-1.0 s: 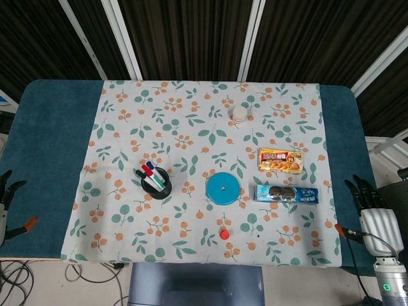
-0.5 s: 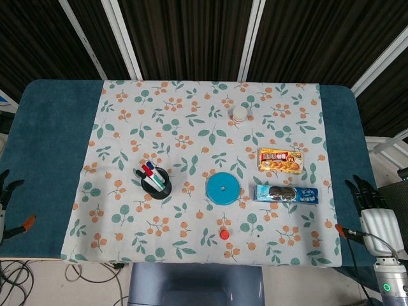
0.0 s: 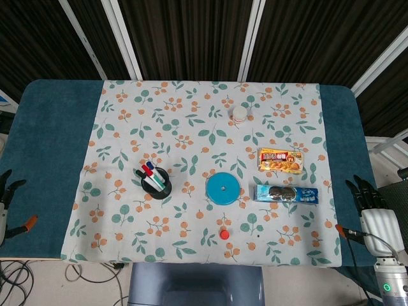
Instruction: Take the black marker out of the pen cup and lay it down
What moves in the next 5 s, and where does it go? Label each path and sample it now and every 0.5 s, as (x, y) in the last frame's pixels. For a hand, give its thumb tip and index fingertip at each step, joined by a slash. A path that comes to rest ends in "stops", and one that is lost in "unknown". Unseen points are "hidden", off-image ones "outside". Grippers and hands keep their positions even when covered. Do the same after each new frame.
black marker: (150, 182) (150, 182) (150, 182) (150, 182) (150, 182) (150, 182) (150, 183) (149, 182) (149, 181) (125, 175) (108, 187)
left robot hand: (36, 216)/(26, 181) (61, 202)/(57, 167) (112, 182)/(117, 153) (133, 185)/(138, 164) (136, 182)/(140, 168) (138, 178)/(142, 172) (140, 182)/(142, 174) (140, 182)/(142, 176) (140, 183)/(140, 177) (116, 179)/(117, 173) (99, 191)/(99, 185)

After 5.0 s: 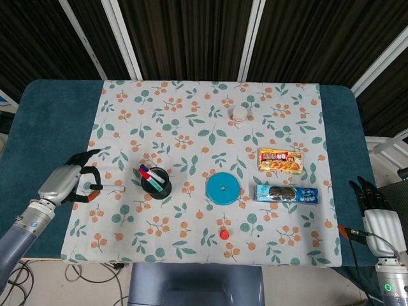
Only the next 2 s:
black marker: (108, 187) (127, 198) (131, 192) (131, 180) (131, 180)
left robot hand: (99, 191)/(99, 185) (119, 198)/(119, 193) (127, 188)/(127, 184) (125, 170)/(129, 149) (77, 177)/(73, 147)

